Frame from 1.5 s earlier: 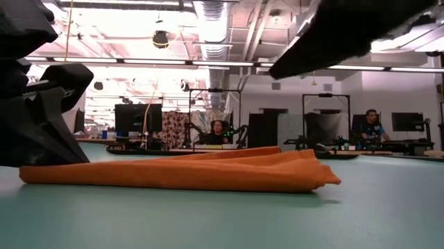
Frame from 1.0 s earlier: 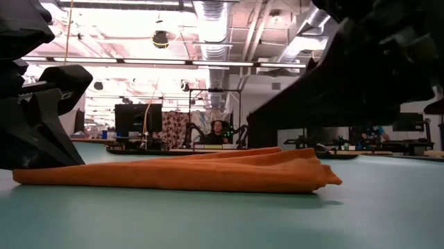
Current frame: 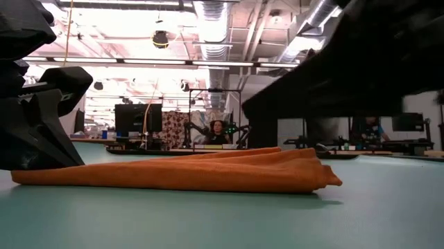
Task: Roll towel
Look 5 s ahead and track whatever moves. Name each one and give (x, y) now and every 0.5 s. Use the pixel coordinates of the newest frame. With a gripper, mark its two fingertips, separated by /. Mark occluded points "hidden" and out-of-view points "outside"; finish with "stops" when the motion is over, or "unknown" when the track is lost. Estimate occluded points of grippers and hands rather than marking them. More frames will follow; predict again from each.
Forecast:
right gripper: (248, 116)/(243, 106) (262, 121)/(257, 111) (276, 126)/(271, 117) (274, 140)/(270, 130) (260, 156)/(259, 146) (266, 165)/(267, 150) (271, 183)/(280, 155) (259, 121)/(256, 112) (246, 187)/(264, 156) (271, 164)/(280, 138) (298, 131)/(291, 119)

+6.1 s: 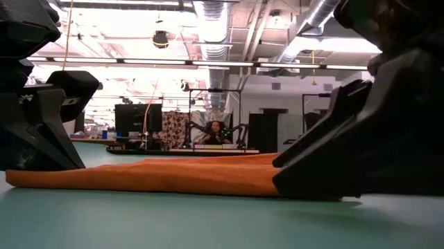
orange towel: (191, 176) (189, 176) (175, 173) (171, 172) (172, 165) (165, 161) (162, 159) (159, 157) (146, 157) (137, 161) (137, 165)
left gripper: (74, 172)/(85, 169) (73, 172)/(85, 168) (72, 171)/(83, 167) (71, 155)/(81, 151) (76, 146)/(85, 142) (53, 157)/(64, 152) (30, 142)/(49, 139) (15, 103)/(35, 99) (24, 80)/(31, 76) (19, 87)/(26, 83) (29, 119)/(37, 116)
right gripper: (275, 183)/(273, 163) (281, 196)/(289, 172) (264, 180)/(271, 173) (274, 167)/(282, 161) (284, 161)/(291, 156) (277, 170)/(285, 164) (273, 170)/(281, 164) (269, 168)/(277, 163) (253, 158)/(262, 154) (240, 155)/(249, 152) (230, 150)/(239, 148)

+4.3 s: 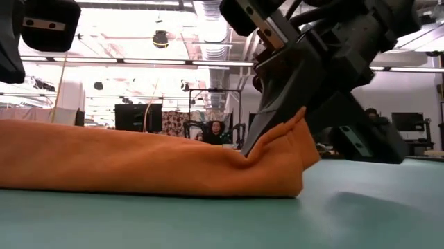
orange towel: (139, 158) (133, 164) (143, 167) (148, 169) (149, 170) (149, 172) (147, 176) stops
left gripper: (16, 80)/(22, 76) (24, 98)/(31, 94) (37, 151)/(48, 148) (42, 172)/(54, 169) (40, 172)/(52, 169) stops
right gripper: (243, 156)/(253, 152) (234, 154)/(243, 151) (225, 144)/(234, 143) (224, 130)/(228, 125) (229, 114)/(225, 101) (237, 119)/(230, 105) (248, 157)/(249, 150) (255, 153)/(256, 146) (259, 121)/(254, 110) (259, 163)/(254, 143) (258, 190)/(262, 165)

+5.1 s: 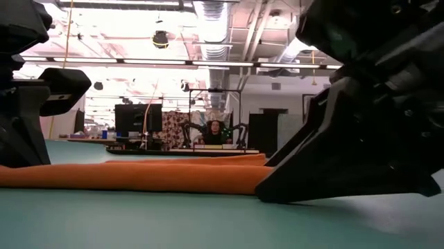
orange towel: (147, 176) (145, 174) (144, 172) (148, 172) (151, 167) (156, 163) (166, 162) (176, 162) (184, 162) (187, 164) (198, 160)
left gripper: (39, 169)/(51, 166) (30, 169)/(43, 165) (21, 168)/(36, 164) (15, 168)/(30, 164) (51, 146)/(62, 141) (82, 131)/(90, 127) (90, 137)/(97, 133) (97, 143)/(105, 140) (148, 144)/(159, 141) (140, 152)/(155, 149) (138, 155)/(152, 152)
right gripper: (258, 194)/(264, 168) (253, 190)/(258, 170) (248, 187)/(253, 172) (259, 177)/(264, 168) (265, 161)/(271, 154) (272, 148)/(278, 143) (285, 143)/(291, 138) (299, 137)/(303, 133) (314, 136)/(317, 133) (317, 141)/(320, 137) (342, 131)/(342, 127)

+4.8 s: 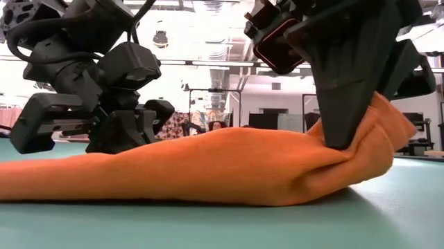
orange towel: (194, 167) (203, 151) (189, 156) (187, 161) (191, 167) (199, 169) (194, 166) (191, 165) (179, 165) (192, 169) (192, 171)
left gripper: (142, 156)/(156, 152) (132, 154)/(146, 151) (129, 154)/(143, 151) (122, 155)/(138, 152) (116, 156)/(133, 152) (108, 156)/(124, 152) (99, 143)/(113, 139) (95, 95)/(102, 91) outside outside outside
right gripper: (336, 147)/(337, 142) (350, 107)/(350, 106) (330, 112)/(333, 111) (337, 143)/(339, 138) (352, 166)/(352, 159) (367, 172)/(366, 164) (357, 172)/(358, 164) (339, 162)/(342, 156) (320, 169)/(325, 162) (337, 174)/(340, 166) (321, 168)/(326, 161)

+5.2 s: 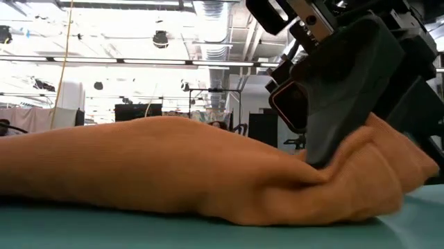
orange towel: (189, 170) (175, 165) (170, 164) (165, 162) (168, 158) (182, 159) (200, 164) (217, 168) (258, 178) (270, 168) (256, 167)
left gripper: outside outside (12, 158)/(24, 147) (3, 152)/(5, 143) (0, 151)/(2, 142) (25, 157)/(31, 148) (59, 164)/(69, 157) (94, 171)/(108, 165) (110, 176)/(124, 172) (115, 179)/(129, 175) (116, 180)/(132, 176)
right gripper: (314, 165)/(320, 159) (295, 155)/(302, 150) (287, 153)/(295, 148) (280, 151)/(288, 146) (277, 142)/(285, 138) (278, 147)/(287, 143) (281, 159)/(290, 154) (284, 171)/(293, 164) (335, 169)/(337, 162) (383, 131)/(382, 128) (360, 133)/(362, 129)

